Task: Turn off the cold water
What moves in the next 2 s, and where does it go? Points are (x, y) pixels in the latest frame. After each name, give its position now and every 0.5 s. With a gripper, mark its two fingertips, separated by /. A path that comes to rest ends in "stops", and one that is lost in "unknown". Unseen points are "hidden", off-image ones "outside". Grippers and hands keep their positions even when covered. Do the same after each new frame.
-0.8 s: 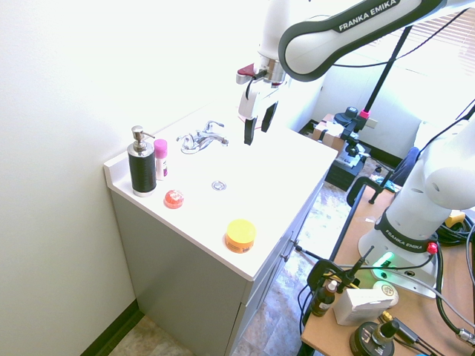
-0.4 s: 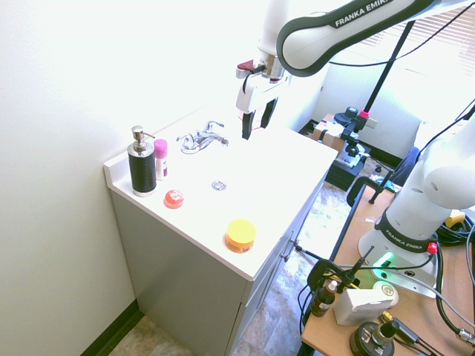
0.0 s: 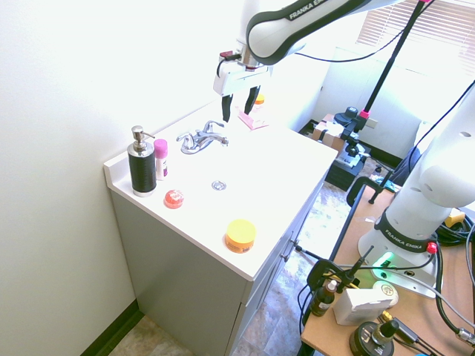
robot gripper: (226, 122)/(246, 114) (221, 126)/(241, 118) (221, 122)/(241, 115) (222, 117)/(242, 111) (223, 113)/(243, 107)

